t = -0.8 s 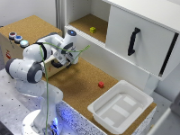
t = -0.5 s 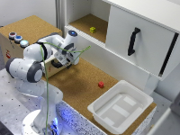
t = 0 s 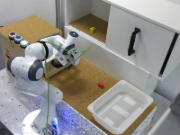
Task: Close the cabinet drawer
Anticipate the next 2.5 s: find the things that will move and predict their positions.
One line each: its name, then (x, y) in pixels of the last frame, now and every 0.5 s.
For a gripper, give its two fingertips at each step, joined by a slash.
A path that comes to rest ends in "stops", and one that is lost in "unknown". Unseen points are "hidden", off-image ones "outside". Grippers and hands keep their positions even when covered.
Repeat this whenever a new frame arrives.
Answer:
wooden drawer with black handle: (48, 58) (46, 57) (45, 56) (42, 54) (38, 51) (35, 49)
gripper: (70, 62)/(67, 59) (69, 61)/(67, 59) (66, 59)/(64, 58) (63, 57)/(61, 55) (58, 54)/(57, 53) (55, 52)/(53, 50)

